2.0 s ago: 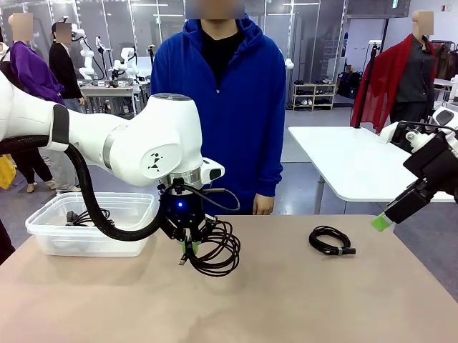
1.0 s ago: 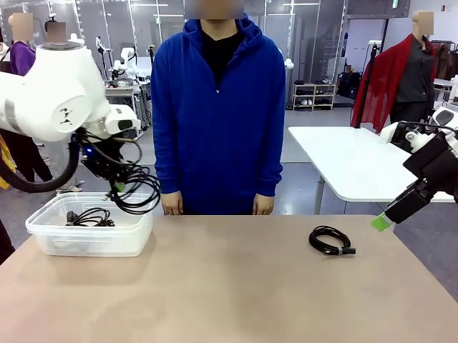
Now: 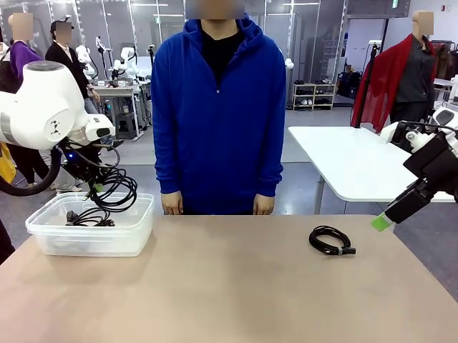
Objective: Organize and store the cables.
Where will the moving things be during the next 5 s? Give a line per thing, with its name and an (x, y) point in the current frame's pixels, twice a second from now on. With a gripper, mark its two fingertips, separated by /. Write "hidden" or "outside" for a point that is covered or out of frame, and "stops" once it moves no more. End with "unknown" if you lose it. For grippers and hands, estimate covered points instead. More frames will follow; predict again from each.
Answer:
loosely coiled black cable: (113, 190) (118, 203) (122, 215) (121, 217) (121, 221) (121, 226) stops
robot's left gripper: (99, 189)/(93, 187) (105, 200)/(99, 199) (110, 215)/(104, 214) (112, 217)/(105, 215) (113, 215)/(103, 214) (114, 214)/(100, 212) (116, 210)/(97, 207) (120, 208)/(92, 205) stops

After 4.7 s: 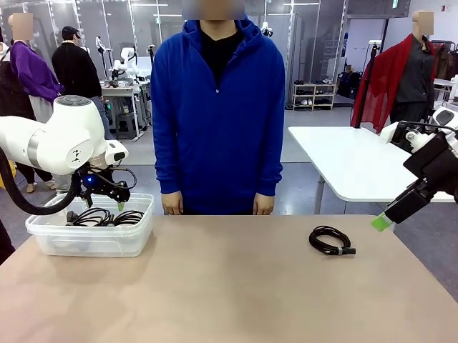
robot's left gripper: (120, 208)/(91, 204) (123, 205)/(95, 200) (122, 202)/(98, 194) (107, 202)/(85, 190) (92, 210)/(73, 194) (78, 211)/(64, 191) (78, 211)/(64, 191) (73, 212)/(61, 191) outside outside outside

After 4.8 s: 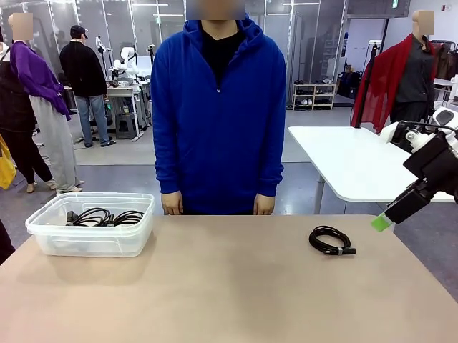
robot's right gripper: (393, 211)/(377, 227) (396, 203)/(382, 224) (405, 195)/(403, 220) (401, 185)/(421, 215) (396, 183)/(415, 213) (397, 182)/(414, 210) (396, 158)/(397, 172) (381, 148)/(374, 158) (365, 153)/(355, 162) (362, 154)/(351, 163) (361, 161)/(350, 171)

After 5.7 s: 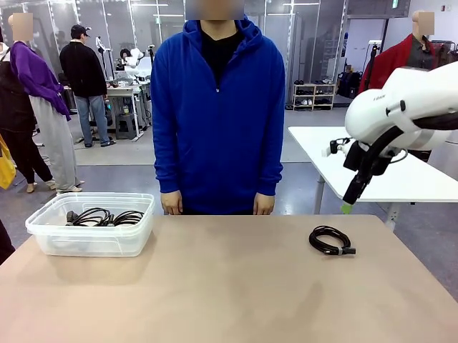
robot's right gripper: (357, 198)/(346, 211) (355, 215)/(342, 228) (351, 227)/(338, 239) (350, 229)/(337, 242) (349, 231)/(336, 245) (347, 239)/(334, 252) (345, 241)/(334, 255) (341, 242)/(339, 259) (339, 241)/(347, 258) stops

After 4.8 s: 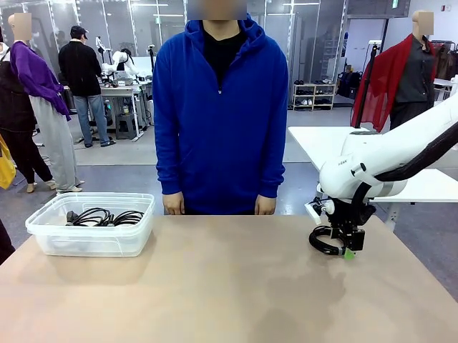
coiled black cable with gray strap: (331, 241) (331, 241) (331, 241) (331, 241) (332, 241) (334, 220) (334, 198) (333, 192) (320, 196) (281, 199) (246, 213)
robot's right gripper: (337, 239)/(350, 258) (336, 241)/(348, 261) (337, 245)/(348, 263) (340, 251)/(345, 260) (342, 254)/(343, 255) (345, 233)/(347, 237) (343, 202)/(345, 205) (343, 202)/(345, 205) (339, 203)/(341, 206) (288, 207)/(289, 211) (249, 220)/(250, 223)

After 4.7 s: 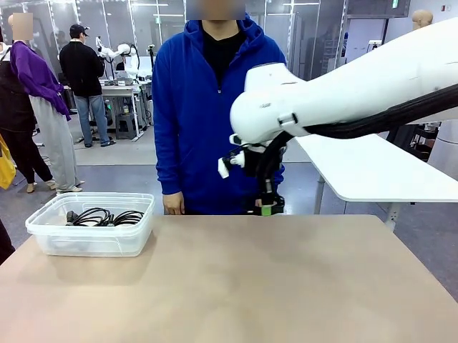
coiled black cable with gray strap: (261, 201) (240, 219) (235, 229) (230, 241) (230, 247) (230, 252) stops
robot's left gripper: outside outside outside outside outside outside outside outside outside (50, 205)/(59, 173) (115, 200)/(125, 172)
robot's right gripper: (270, 209)/(270, 213) (242, 228)/(242, 232) (238, 238)/(238, 242) (233, 252)/(233, 256) (232, 258)/(232, 263) (233, 250)/(232, 267) (233, 243)/(232, 263) (236, 237)/(234, 258) (251, 227)/(250, 246) (288, 216)/(287, 235) (334, 208)/(330, 226)

